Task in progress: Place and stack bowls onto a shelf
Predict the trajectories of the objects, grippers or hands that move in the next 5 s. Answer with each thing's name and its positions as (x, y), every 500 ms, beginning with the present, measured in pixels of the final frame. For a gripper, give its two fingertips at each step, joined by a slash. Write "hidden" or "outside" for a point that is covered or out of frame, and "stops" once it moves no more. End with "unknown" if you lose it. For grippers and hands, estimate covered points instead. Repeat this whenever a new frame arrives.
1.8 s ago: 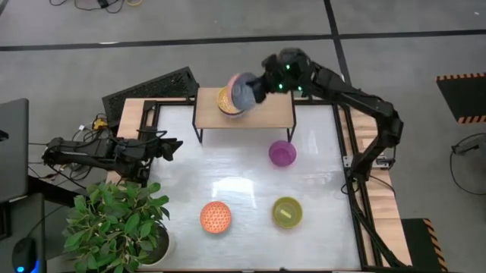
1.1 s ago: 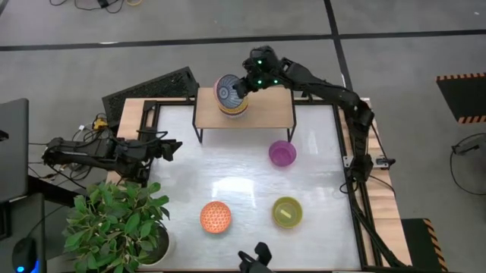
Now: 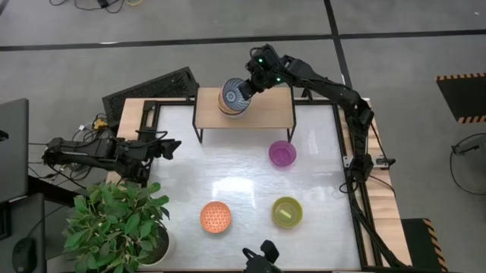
robot's right gripper: (240, 89)/(241, 89) (239, 89)/(241, 88) (239, 88)/(241, 86) (236, 86)/(239, 84) (235, 86)/(239, 83) (233, 76)/(237, 72) (246, 92)/(249, 87) (242, 101)/(245, 96) (238, 92)/(241, 86) (244, 88)/(246, 84) (244, 93)/(247, 89)

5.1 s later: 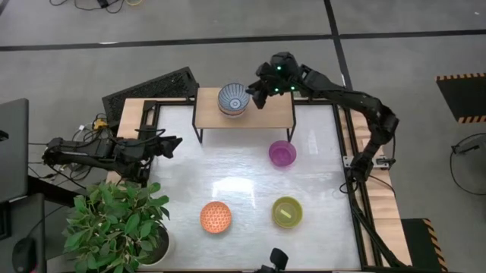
orange patterned bowl: (216, 217) (216, 217) (216, 217) (216, 217) (216, 217) (215, 216) (214, 216) (213, 213) (214, 207) (217, 200) (220, 193)
robot's left gripper: (177, 137)/(182, 139) (180, 127)/(183, 129) (190, 136)/(190, 140) (213, 164)/(214, 169) (205, 181)/(207, 188) (206, 193)/(207, 202) (209, 201)/(210, 209) (210, 202)/(210, 202) (212, 197)/(212, 197) (214, 191)/(214, 191) (216, 184)/(216, 184)
robot's right gripper: (245, 91)/(248, 87) (264, 109)/(267, 104) (280, 164)/(281, 159) (288, 167)/(290, 161) (290, 173)/(293, 167) (286, 184)/(289, 179) (284, 193)/(287, 188) (283, 190)/(286, 185) (276, 179)/(279, 174) (284, 152)/(287, 147) (320, 86)/(325, 83)

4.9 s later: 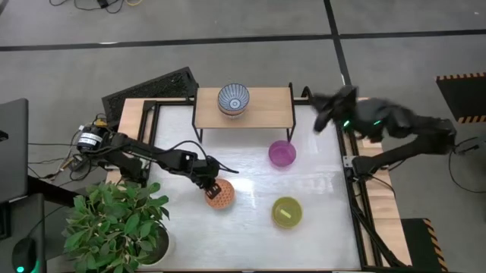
orange patterned bowl: (219, 193) (221, 190) (222, 188) (222, 187) (222, 187) (222, 187) (222, 187) (222, 187) (223, 187) (227, 186) (231, 183)
robot's left gripper: (216, 185)/(216, 185) (216, 183)/(216, 183) (217, 180)/(217, 180) (217, 179)/(217, 180) (217, 179)/(217, 179) (218, 179)/(218, 179) (218, 179)/(218, 179) (218, 179)/(218, 179) (218, 179)/(218, 179) (221, 178)/(221, 178) (226, 176)/(227, 176)
robot's right gripper: (309, 97)/(314, 93) (329, 88)/(334, 84) (319, 103)/(324, 99) (311, 110)/(315, 106) (310, 111)/(314, 107) (310, 111)/(314, 107) (309, 112)/(313, 108) (309, 113)/(312, 109) (308, 114)/(311, 110) (297, 121)/(301, 117) (284, 136)/(287, 132)

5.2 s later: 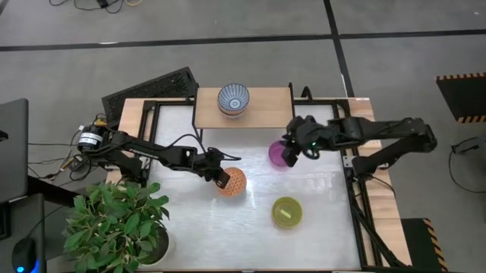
orange patterned bowl: (232, 182) (229, 183) (227, 184) (225, 185) stops
robot's left gripper: (226, 175)/(226, 175) (223, 178)/(223, 178) (221, 177)/(221, 177) (219, 178)/(220, 178) (219, 177)/(220, 177) (219, 177)/(220, 178) (219, 177)/(219, 177) (219, 176)/(219, 176) (215, 175)/(216, 175) (215, 175)/(215, 175) (215, 178)/(218, 180)
robot's right gripper: (278, 143)/(282, 138) (273, 153)/(276, 149) (271, 157)/(275, 153) (271, 158)/(275, 154) (271, 158)/(275, 154) (266, 166)/(270, 162) (265, 170)/(269, 166) (257, 180)/(261, 176) (248, 186)/(253, 182) (242, 190)/(249, 186) (243, 192)/(249, 187)

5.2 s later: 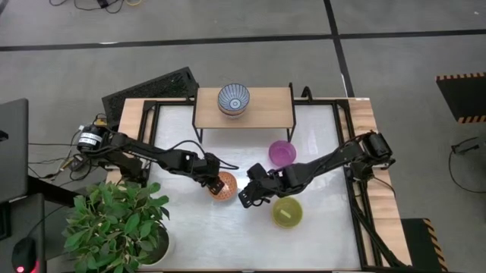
orange patterned bowl: (222, 186) (227, 192) (226, 190) (225, 189) (224, 187) (224, 188) (226, 191) (228, 194) (231, 196) (230, 193) (231, 172)
robot's left gripper: (215, 178)/(220, 182) (219, 182)/(224, 187) (218, 180)/(222, 186) (210, 173)/(212, 179) (197, 158)/(198, 164) (195, 158)/(197, 165) (195, 157)/(197, 164) (194, 156)/(197, 163) (194, 155)/(196, 162) (191, 156)/(194, 163) (189, 157)/(192, 163)
robot's right gripper: (242, 192)/(249, 187) (241, 190)/(248, 185) (238, 189)/(245, 184) (236, 188)/(243, 183) (231, 184)/(236, 179) (234, 183)/(240, 179) (234, 186)/(239, 181) (238, 187)/(239, 186) (240, 188)/(241, 188) (237, 182)/(237, 181) (239, 158)/(239, 157)

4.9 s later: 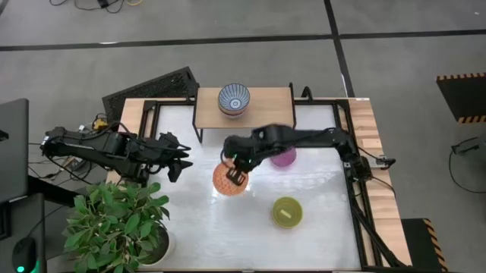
orange patterned bowl: (230, 178) (232, 149) (235, 120) (237, 91) (238, 89) (237, 87) (236, 87) (235, 85) (237, 82) (236, 85) (236, 87)
robot's left gripper: (189, 156)/(193, 163) (188, 156)/(192, 163) (188, 154)/(192, 160) (188, 152)/(192, 157) (188, 151)/(192, 157) (188, 151)/(192, 156) (187, 149)/(191, 154) (186, 140)/(191, 143) (184, 133)/(190, 136) stops
robot's right gripper: (237, 165)/(238, 164) (240, 111)/(241, 110) (244, 85)/(245, 84) (246, 84)/(247, 84) (247, 82)/(247, 82) (245, 80)/(246, 79) (243, 79)/(244, 79) (243, 75)/(243, 75) (245, 73)/(246, 72) (242, 77)/(243, 76) (243, 79)/(243, 79)

